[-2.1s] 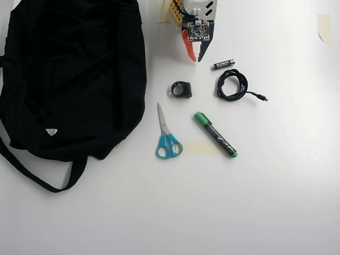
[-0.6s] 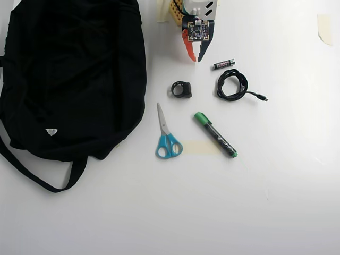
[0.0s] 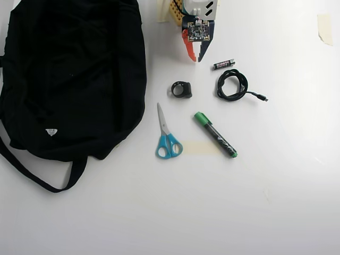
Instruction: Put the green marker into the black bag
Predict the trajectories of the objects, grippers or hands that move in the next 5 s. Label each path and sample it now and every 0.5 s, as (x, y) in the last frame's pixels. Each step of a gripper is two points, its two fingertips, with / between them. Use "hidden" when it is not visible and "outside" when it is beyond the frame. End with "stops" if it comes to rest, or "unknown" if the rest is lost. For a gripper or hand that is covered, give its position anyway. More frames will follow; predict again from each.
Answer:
gripper: (199, 62)/(199, 62) (202, 73)/(202, 73) (208, 83)/(208, 83) (213, 96)/(213, 96) (211, 112)/(211, 112) (213, 128)/(213, 128) (215, 141)/(215, 141) (215, 150)/(215, 150) (215, 150)/(215, 150) (214, 145)/(214, 145) (212, 126)/(212, 126)

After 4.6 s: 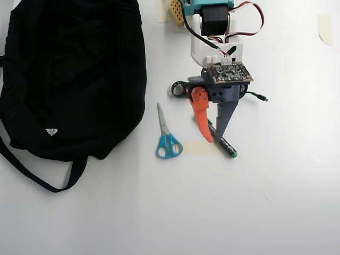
gripper: (215, 142)/(215, 142) (212, 123)/(212, 123) (217, 109)/(217, 109) (218, 106)/(218, 106) (217, 103)/(217, 103) (214, 101)/(214, 101) (213, 101)/(213, 101) (216, 106)/(216, 106) (217, 115)/(217, 115) (217, 118)/(213, 125) (218, 118)/(212, 126)

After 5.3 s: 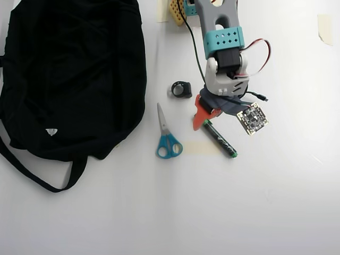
gripper: (218, 121)/(209, 134) (229, 129)/(221, 142) (231, 126)/(224, 139) (227, 126)/(220, 139) (227, 129)/(220, 142) (225, 133)/(219, 144) (224, 133)/(219, 142) (224, 133)/(219, 142) (224, 133)/(219, 141) (224, 133)/(222, 137) (223, 133)/(222, 135)

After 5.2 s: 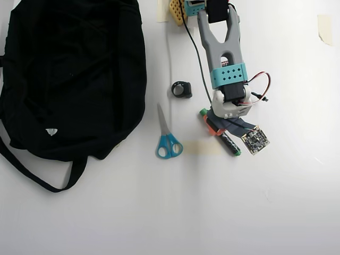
green marker: (220, 132) (220, 130) (223, 131) (227, 130) (230, 126) (228, 113) (219, 95) (197, 79) (169, 65) (134, 47) (98, 35)
gripper: (223, 133)/(221, 136) (223, 130)/(221, 133) (226, 133)/(224, 135) (231, 130)/(229, 133) (232, 122)/(229, 124) (230, 113)/(228, 116) (224, 92)/(222, 95) (207, 75)/(204, 78) (175, 67)/(172, 68) (139, 56)/(135, 55) (84, 28)/(81, 25)

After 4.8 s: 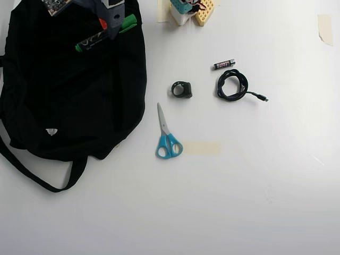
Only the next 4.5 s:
green marker: (106, 34) (85, 36) (84, 49) (86, 55) stops
gripper: (112, 43)/(109, 41) (81, 44)/(79, 42) (78, 29)/(68, 20) (183, 65)/(183, 65) (205, 54)/(205, 54) (203, 59)/(203, 59) stops

